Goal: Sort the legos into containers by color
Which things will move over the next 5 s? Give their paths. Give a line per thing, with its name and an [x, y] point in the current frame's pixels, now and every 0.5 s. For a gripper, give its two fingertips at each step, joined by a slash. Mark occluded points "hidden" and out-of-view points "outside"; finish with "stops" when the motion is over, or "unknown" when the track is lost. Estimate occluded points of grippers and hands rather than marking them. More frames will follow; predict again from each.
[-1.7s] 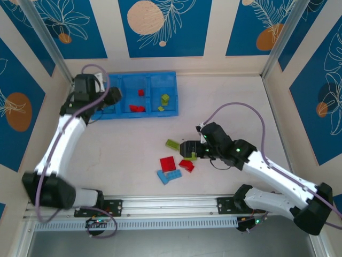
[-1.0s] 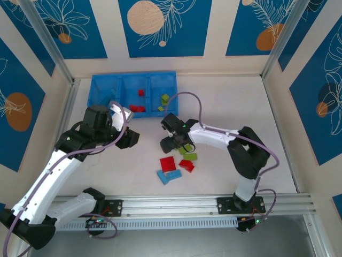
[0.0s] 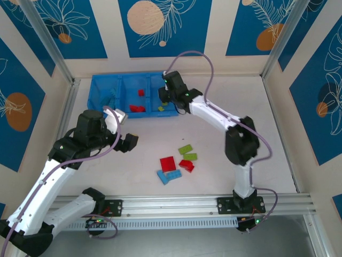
green lego brick: [190, 156] [190, 156] [190, 156] [190, 156] [190, 156] [190, 156] [190, 156] [190, 156] hidden [206, 152] hidden
red lego brick: [188, 167] [188, 167] [188, 167] [188, 167] hidden [181, 168] stops
robot's left gripper: [118, 125]/[136, 136] [117, 125]/[135, 136] [128, 132]/[146, 138] [168, 158]/[181, 169] [181, 157]/[193, 169] [184, 160]/[188, 164] [184, 159]/[189, 163] [182, 154]/[194, 163] [187, 162]/[192, 166] [184, 151]/[188, 154] [133, 97]/[139, 97]
robot's right gripper: [162, 92]/[167, 91] [153, 90]/[160, 89] [169, 107]/[180, 104] [196, 146]/[211, 144] [219, 142]/[235, 148] [219, 144]/[235, 149] [218, 144]/[233, 149] [216, 144]/[232, 150] [216, 145]/[231, 150] [211, 145]/[226, 149] [192, 149]/[206, 151]

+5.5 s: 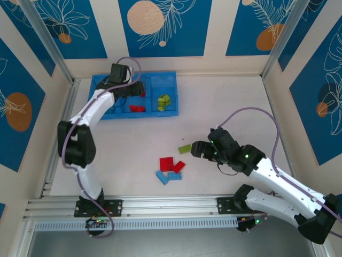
green lego brick: hidden [206, 152] [206, 152] hidden hidden hidden [156, 90] stops
red lego brick: [179, 167] [179, 167] [179, 167] [179, 167] [179, 167] [179, 167] [179, 167] hidden hidden [176, 154] [156, 118]
robot's left gripper: [133, 90]/[142, 89] [156, 132]/[167, 142] [150, 137]/[163, 153] [137, 132]/[154, 144] [120, 128]/[141, 133] [120, 129]/[141, 134] [145, 129]/[164, 137] [174, 158]/[184, 166] [172, 166]/[180, 173] [174, 164]/[178, 168] [134, 111]/[139, 111]
robot's right gripper: [195, 148]/[211, 151] [201, 143]/[219, 149] [199, 149]/[214, 153] [187, 133]/[199, 135] [154, 87]/[166, 86] [148, 86]/[165, 82] [178, 137]/[195, 132] [202, 150]/[220, 151] [205, 149]/[223, 152] [204, 149]/[220, 152] [195, 147]/[210, 149]

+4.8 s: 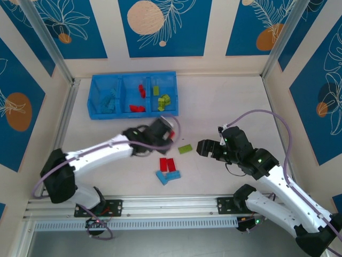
green lego brick: [185, 149] [185, 149] [185, 149] [185, 149] [184, 150] hidden [160, 95] hidden [159, 96] stops
red lego brick: [169, 137] [136, 89] [141, 103] stops
robot's left gripper: [163, 141]/[168, 143] [132, 95]/[138, 94] [132, 96]/[141, 95] [149, 142]/[158, 150] [140, 138]/[155, 152] [134, 137]/[151, 149] [124, 134]/[143, 143] [124, 134]/[143, 144] [134, 137]/[152, 146] [155, 163]/[167, 167] [157, 165]/[165, 167]
robot's right gripper: [199, 146]/[215, 149] [193, 148]/[208, 150] [192, 150]/[208, 153] [179, 152]/[197, 147] [177, 151]/[189, 147] [175, 135]/[187, 133] [155, 87]/[167, 86] [153, 87]/[169, 83] [174, 130]/[192, 123] [188, 150]/[206, 148] [186, 150]/[204, 147]

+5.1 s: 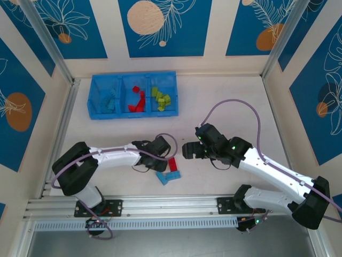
red lego brick: hidden [145, 132] hidden [131, 92] [131, 92] [131, 92] [131, 92] [131, 92] hidden hidden [131, 91]
red lego brick: [173, 164] [173, 164] [173, 164] [173, 164] [173, 164] [170, 165] [166, 167] hidden [131, 95] hidden hidden
robot's left gripper: [157, 164]/[162, 166] [142, 137]/[147, 137] [127, 89]/[136, 88] [130, 98]/[140, 96] [155, 144]/[166, 144] [161, 162]/[178, 163] [165, 164]/[170, 165] [153, 140]/[158, 139] [130, 92]/[135, 91] [129, 93]/[137, 90] [145, 131]/[153, 129]

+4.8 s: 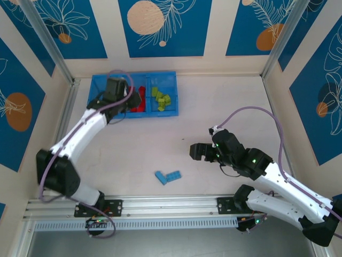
blue lego brick: [161, 178] [161, 178] [160, 177] [159, 177] [154, 176] [148, 171] [146, 164] hidden [103, 95] stops
robot's left gripper: [131, 102]/[138, 99] [147, 162]/[156, 159] [153, 180]/[164, 175] [158, 179]/[164, 177] [152, 176]/[159, 174] [146, 176]/[152, 176] [138, 144]/[142, 143] [94, 94]/[98, 92] [97, 88]/[104, 83] [129, 112]/[136, 110] [162, 153]/[172, 161]
robot's right gripper: [192, 149]/[210, 149] [192, 147]/[210, 148] [193, 147]/[211, 148] [195, 148]/[213, 149] [195, 148]/[213, 149] [195, 148]/[213, 149] [174, 163]/[187, 158] [169, 158]/[184, 153] [170, 157]/[186, 152] [173, 151]/[190, 149] [191, 138]/[207, 142]

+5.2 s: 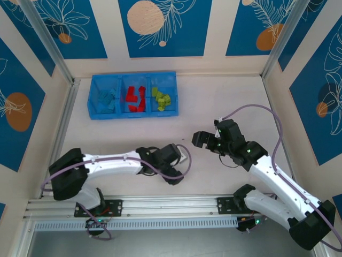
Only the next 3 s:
robot's left gripper: [169, 164]/[179, 176] [171, 171]/[176, 179] [166, 163]/[170, 168] [120, 117]/[125, 116] [99, 93]/[103, 91] [91, 102]/[101, 97] [102, 123]/[123, 122]
robot's right gripper: [195, 138]/[211, 142] [197, 141]/[213, 146] [194, 141]/[210, 146] [177, 149]/[191, 147] [182, 148]/[197, 147] [187, 144]/[203, 144] [225, 132]/[244, 137]

